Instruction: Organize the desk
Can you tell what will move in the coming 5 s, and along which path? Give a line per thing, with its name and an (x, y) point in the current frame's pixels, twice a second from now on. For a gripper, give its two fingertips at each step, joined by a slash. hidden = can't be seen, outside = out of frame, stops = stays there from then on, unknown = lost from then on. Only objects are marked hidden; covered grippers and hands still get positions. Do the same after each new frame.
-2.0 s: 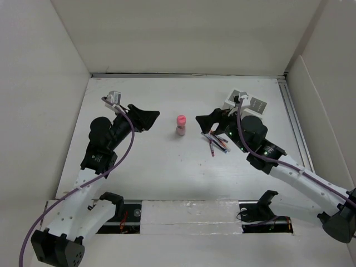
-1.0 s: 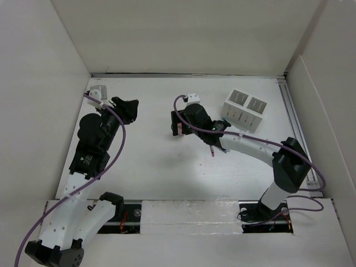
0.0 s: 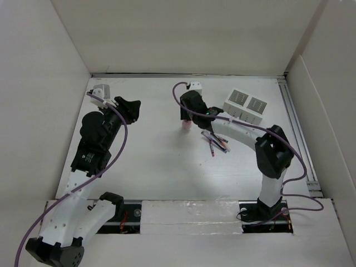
pink-capped bottle: (187, 120) (238, 77) (240, 89) (239, 100) stops
robot's right gripper: (184, 111)/(192, 110) (239, 66)/(248, 69) (241, 80)/(249, 83) (238, 84)/(252, 90) (230, 110)/(230, 110) (228, 129)/(238, 133) (227, 124)/(235, 129) (229, 127)/(235, 130) (226, 127)/(238, 132) (213, 130)/(221, 132) (204, 138)/(216, 138)

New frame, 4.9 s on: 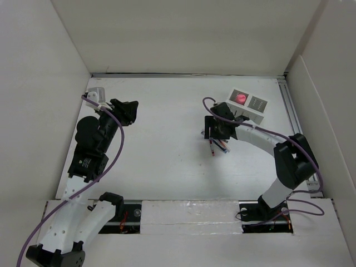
dark blue pen: (216, 143) (216, 144) (214, 145) (213, 144) (220, 128) (251, 102) (258, 102) hidden hidden hidden hidden
robot's right gripper: (205, 137)/(217, 137) (205, 135)/(216, 135) (209, 134)/(212, 134) (211, 133)/(212, 133) (218, 119)/(220, 119) (267, 82)/(268, 83) (282, 78)/(283, 79) (267, 86)/(272, 90) (251, 90)/(251, 90) (231, 123)/(240, 127) (232, 121)/(243, 128)

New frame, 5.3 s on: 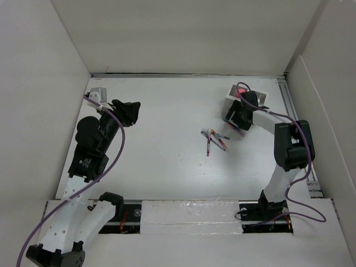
purple pen: (235, 129) (231, 133) (227, 137) (225, 137) (221, 138) (215, 138) (213, 136) (211, 134) (237, 103) (254, 99) hidden
light blue pen: (233, 126) (230, 129) (228, 132) stops
dark green pen: (217, 135) (217, 135) (217, 135) (217, 135) (215, 136) (209, 138) (205, 140) (202, 140) stops
red pen: (209, 142) (209, 142) (209, 142) (209, 142) (208, 143) (201, 147) (192, 152) stops
orange pen: (221, 141) (221, 141) (221, 141) (221, 141) (218, 144) (212, 148) (209, 149) (203, 152) stops
blue-capped ballpoint pen: (213, 141) (213, 141) (213, 141) (213, 141) (211, 142) (207, 144) (204, 145) (199, 147) stops
robot's right gripper: (226, 120)/(238, 127) (223, 123)/(235, 129) (219, 130)/(229, 134) (219, 135)/(230, 138) (218, 135)/(224, 137) (211, 136)/(219, 137) (210, 134)/(217, 135) (212, 128)/(213, 129) (226, 96)/(227, 96) (273, 83)/(274, 84) (262, 91)/(263, 92)

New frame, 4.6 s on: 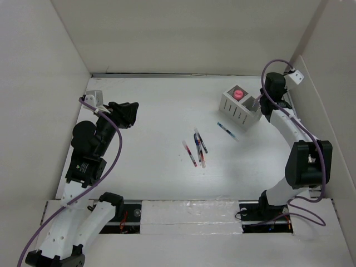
purple pen: (256, 102) hidden hidden hidden (249, 104) stops
light blue pen: (228, 132) (228, 132) (228, 132) (228, 132) (228, 132) (228, 132) (228, 132) (223, 136) (223, 144) (224, 152) (224, 155)
robot's right gripper: (271, 86)/(272, 87) (259, 92)/(260, 93) (244, 92)/(255, 99) (219, 115)/(220, 115) (223, 130)/(232, 135) (219, 123)/(229, 127) (216, 123)/(228, 127) (209, 131)/(218, 133) (207, 133)/(219, 135) (211, 133)/(224, 137) (208, 135)/(218, 138)

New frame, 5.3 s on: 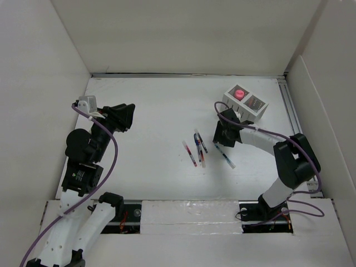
light blue pen: (225, 156) (216, 161) (197, 171) (197, 171) (197, 171) (199, 171) (204, 168) (209, 152) (233, 107) (252, 97) (257, 101)
robot's right gripper: (215, 142)/(223, 144) (215, 145)/(220, 146) (217, 145)/(217, 145) (211, 145)/(217, 146) (201, 163)/(211, 164) (200, 163)/(205, 164) (204, 157)/(209, 158) (206, 152)/(206, 152) (240, 89)/(241, 89) (279, 80)/(279, 80) (268, 86)/(269, 87)

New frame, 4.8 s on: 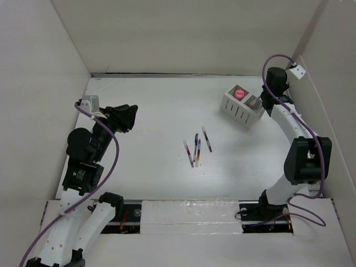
dark green pen: (207, 140) (207, 140) (207, 140) (207, 140) (206, 139) (206, 134) (230, 115) hidden hidden hidden (254, 103)
robot's right gripper: (274, 84)/(275, 84) (260, 81)/(268, 88) (216, 105)/(216, 105) (205, 120)/(213, 121) (203, 130)/(208, 131) (205, 130)/(206, 130) (238, 92)/(239, 92) (272, 83)/(273, 84) (271, 85)/(272, 86) (256, 83)/(263, 88) (205, 118)/(205, 118)

